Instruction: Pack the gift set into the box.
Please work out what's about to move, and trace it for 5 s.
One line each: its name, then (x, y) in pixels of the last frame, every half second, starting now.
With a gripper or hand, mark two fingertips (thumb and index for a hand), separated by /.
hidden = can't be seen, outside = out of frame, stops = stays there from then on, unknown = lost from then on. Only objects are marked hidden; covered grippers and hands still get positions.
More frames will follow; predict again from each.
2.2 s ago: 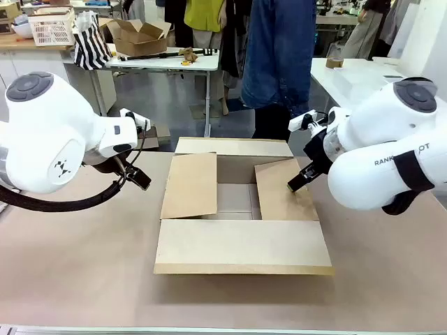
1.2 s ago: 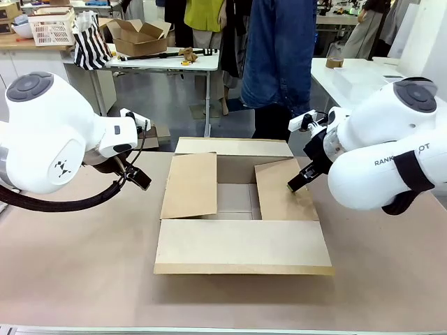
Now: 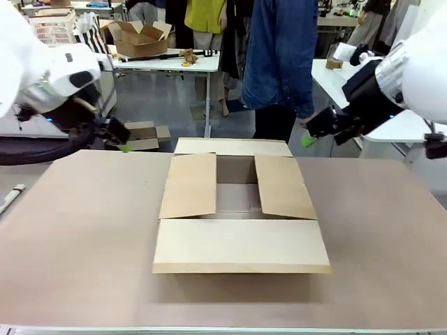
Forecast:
white marker with black cap: hidden hidden hidden (390, 105) (377, 85) hidden hidden hidden hidden hidden hidden
hand on the left: (312, 125)/(308, 131) outside outside (390, 104)/(397, 107) (377, 84)/(382, 86) (370, 76)/(373, 78) (368, 76)/(367, 79) (366, 77)/(362, 81) (370, 84)/(368, 87) (376, 93)/(378, 96) (382, 102)/(387, 104)
robot's left gripper: (129, 151)/(97, 143) (137, 155)/(107, 150) (114, 103)/(106, 132) (125, 102)/(118, 139) (125, 104)/(118, 140) (124, 98)/(118, 136) (207, 82)/(180, 114) (227, 107)/(194, 126) (230, 105)/(196, 126) (234, 173)/(195, 179) (226, 172)/(190, 170)
robot's right gripper: (333, 143)/(303, 142) (332, 153)/(303, 146) (361, 109)/(355, 66) (374, 112)/(386, 68) (378, 113)/(390, 69) stops

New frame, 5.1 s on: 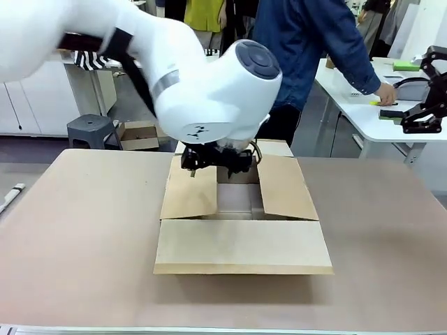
grey pouch with black zipper: (411, 89) (411, 89) (411, 89) (411, 89) (411, 89) (411, 89) (411, 89) (411, 89) (411, 89) (412, 88) (413, 80)
yellow and black highlighter: (383, 103) (382, 92) (375, 71) hidden hidden hidden hidden hidden hidden hidden hidden
hand on the left: (383, 103)/(389, 105) (384, 91)/(390, 94) (376, 72)/(382, 73) (368, 79)/(373, 81) (362, 84)/(367, 86) (362, 84)/(367, 86) (365, 80)/(366, 84) (374, 73)/(372, 76) (401, 71)/(409, 71) (414, 80)/(421, 83) (415, 74)/(422, 77)
robot's left gripper: (229, 175)/(193, 172) (235, 187)/(202, 181) (217, 197)/(186, 183) (211, 190)/(180, 173) (208, 174)/(177, 157) (194, 152)/(159, 140) (168, 148)/(129, 145) (156, 149)/(118, 156) (144, 148)/(110, 162) (135, 157)/(108, 175) (136, 170)/(111, 189)

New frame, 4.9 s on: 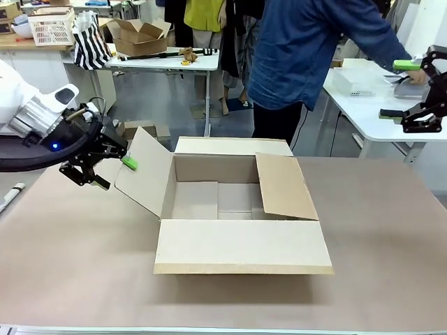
grey pouch with black zipper: (413, 87) (412, 56) (372, 67) hidden hidden hidden (365, 81) hidden hidden hidden hidden
hand on the left: (413, 80)/(420, 83) (421, 51)/(427, 53) (381, 59)/(388, 60) outside outside outside (372, 73)/(380, 75) outside outside outside outside
robot's right gripper: (378, 113)/(390, 68) (378, 113)/(390, 68) (299, 151)/(278, 124) (283, 174)/(251, 167) (291, 169)/(256, 169) (292, 159)/(256, 168) (285, 178)/(253, 190) (294, 169)/(263, 183) (305, 143)/(273, 159) (327, 135)/(291, 148) (325, 139)/(289, 152)

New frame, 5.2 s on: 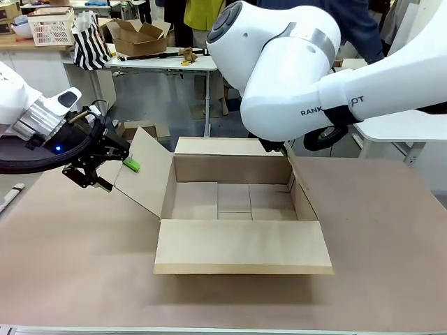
hand on the left: outside outside outside (360, 61)/(368, 59) (359, 60)/(366, 59) (359, 60)/(363, 59) (341, 80)/(341, 81) (311, 116)/(306, 118) (303, 131)/(295, 135) (309, 135)/(300, 138) (312, 131)/(304, 135)
robot's right gripper: (324, 139)/(288, 152) (340, 144)/(302, 149) (363, 157)/(325, 153) (367, 180)/(333, 171) (363, 173)/(329, 165) stops

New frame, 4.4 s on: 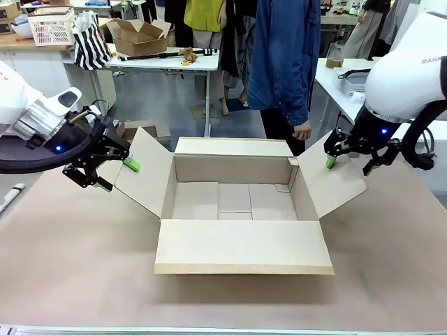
white plastic basket: (365, 84) (365, 84) (365, 84) (365, 84) (365, 80) (365, 70) (359, 65) (342, 68) (314, 75) (288, 83) (261, 92)
grey pouch with black zipper: (365, 80) (365, 80) (365, 80) (365, 80) (365, 80) hidden (363, 58) (348, 61) (315, 65) (280, 71) (254, 77)
white device with screen: hidden hidden hidden hidden hidden hidden hidden hidden hidden (308, 83) (287, 93)
hand on the left: (308, 135)/(300, 139) (311, 131)/(303, 135) (331, 115)/(327, 119) (366, 88)/(371, 91) (370, 82)/(374, 86) (376, 67)/(378, 72) (367, 60)/(365, 68) (340, 63)/(336, 70) (294, 66)/(292, 74) (249, 66)/(247, 76) (216, 66)/(211, 77)
hand on the right: outside outside outside outside outside outside (350, 47)/(356, 48) (351, 51)/(359, 53) (340, 60)/(348, 63) (324, 71)/(332, 76) (312, 82)/(318, 91)

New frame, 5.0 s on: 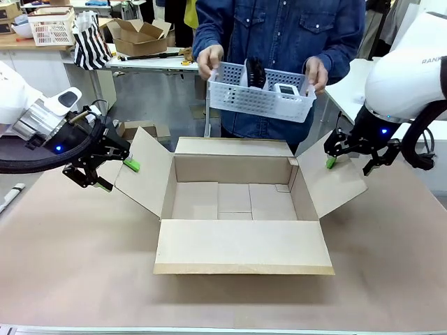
white plastic basket: (261, 92) (237, 136) (237, 186) (236, 200) stops
grey pouch with black zipper: (254, 77) (226, 121) (226, 175) (226, 193) stops
white device with screen: (287, 93) (267, 136) (267, 185) (265, 203) stops
yellow and black highlighter: hidden (205, 138) (205, 186) (207, 204) stops
white marker with black cap: hidden (197, 140) (198, 188) (198, 204) stops
hand on the left: (216, 66)/(211, 77) (183, 108)/(172, 119) (185, 160)/(171, 177) (191, 179)/(174, 195) (192, 178)/(173, 196) (198, 123)/(194, 135) (207, 143)/(202, 151) outside outside outside outside
hand on the right: (312, 82)/(318, 91) (293, 121)/(302, 131) (291, 166)/(302, 175) (286, 187)/(298, 195) (284, 184)/(298, 200) (295, 126)/(298, 142) (293, 149)/(297, 155) (278, 138)/(285, 143) (290, 145)/(293, 151) (293, 149)/(295, 155) (292, 151)/(296, 156)
robot's left gripper: (136, 169)/(111, 188) (136, 169)/(111, 188) (136, 169)/(111, 188) (136, 169)/(111, 188) (136, 169)/(111, 188) (136, 169)/(111, 188) (136, 169)/(111, 188) (136, 169)/(111, 188) (136, 169)/(111, 188) (136, 169)/(111, 188) (123, 132)/(107, 159)
robot's right gripper: (364, 173)/(329, 165) (364, 173)/(329, 165) (364, 173)/(329, 165) (364, 173)/(329, 165) (364, 173)/(329, 165) (364, 173)/(329, 165) (364, 173)/(329, 165) (364, 173)/(329, 165) (364, 173)/(329, 165) (364, 173)/(329, 165) (358, 137)/(330, 123)

